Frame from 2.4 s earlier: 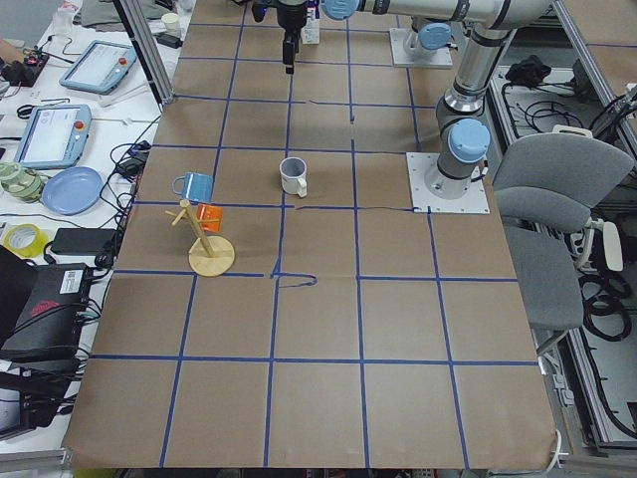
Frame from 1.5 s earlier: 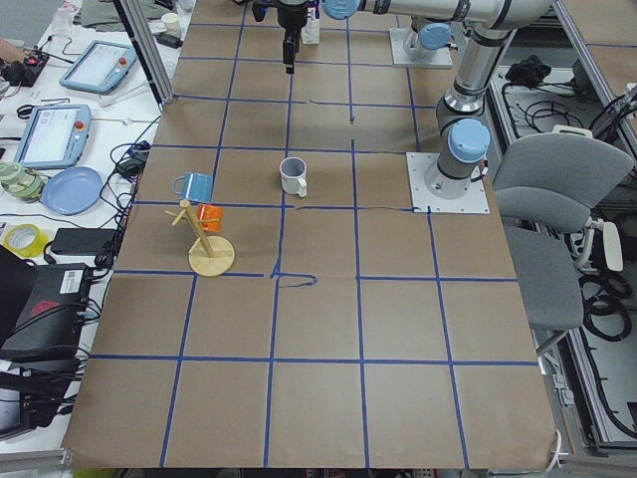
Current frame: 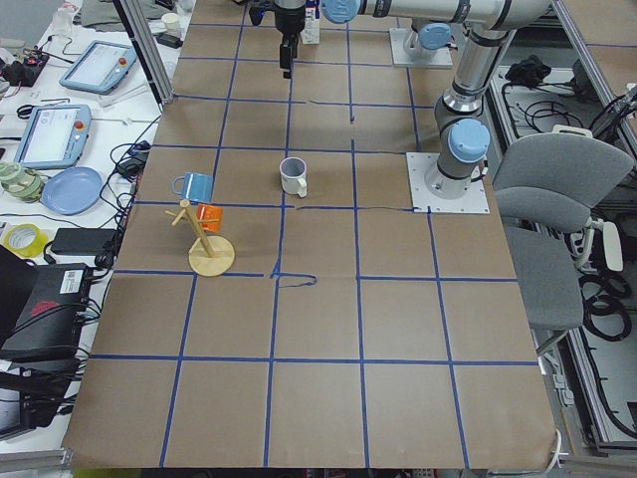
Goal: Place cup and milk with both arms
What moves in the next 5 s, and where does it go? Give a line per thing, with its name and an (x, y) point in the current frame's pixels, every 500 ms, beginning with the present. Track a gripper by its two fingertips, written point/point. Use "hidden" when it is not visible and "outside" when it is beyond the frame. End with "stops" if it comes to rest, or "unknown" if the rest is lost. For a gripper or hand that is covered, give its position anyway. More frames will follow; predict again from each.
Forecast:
white mug: (294, 176) (294, 176) (294, 176) (294, 176) (292, 167) (290, 154) (294, 138) (307, 120) (320, 102) (327, 91) (327, 92)
robot's left gripper: (283, 92)/(288, 72) (274, 133)/(280, 110) (276, 169)/(282, 146) (294, 191)/(299, 168) (294, 191)/(297, 176) (289, 174)/(289, 173) (290, 130)/(290, 129) (306, 92)/(306, 91) (328, 91)/(328, 90) (323, 90)/(323, 86) (297, 72)/(298, 53)

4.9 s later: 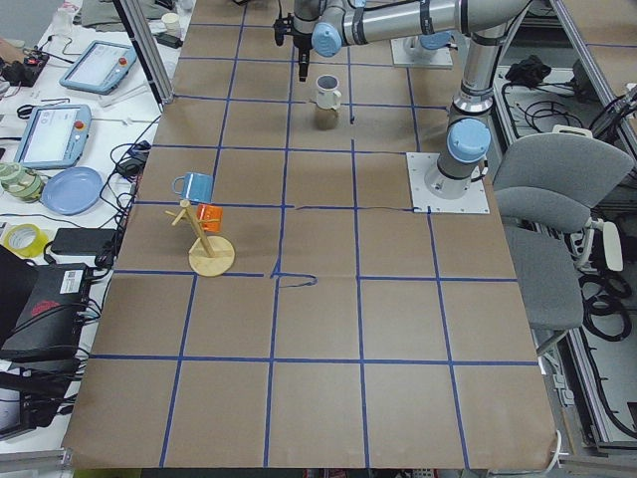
blue and white milk carton: (310, 21) (310, 21) (310, 21) (310, 21) (310, 21) (310, 21) (310, 21) (310, 21) (317, 38) (324, 51) (330, 58)
robot's left gripper: (303, 80)/(304, 65) (282, 64)/(285, 44) (279, 75)/(282, 54) stops
robot's right gripper: outside outside outside outside outside outside outside outside (321, 16)/(321, 11) (336, 40)/(336, 34) (335, 43)/(335, 36)

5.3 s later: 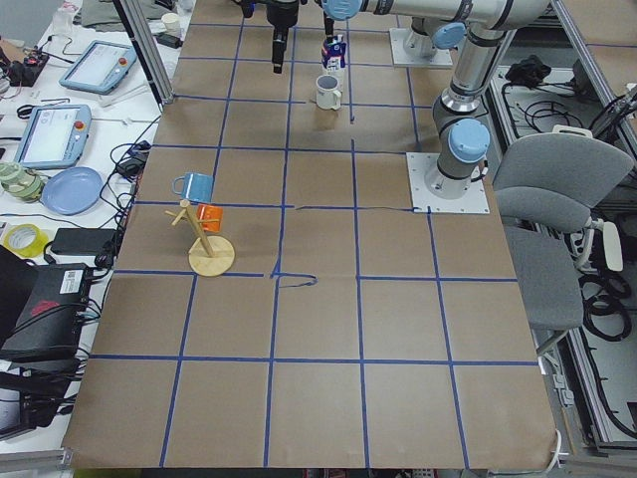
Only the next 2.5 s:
robot's right gripper: (332, 42)/(333, 31) (312, 10)/outside outside stops

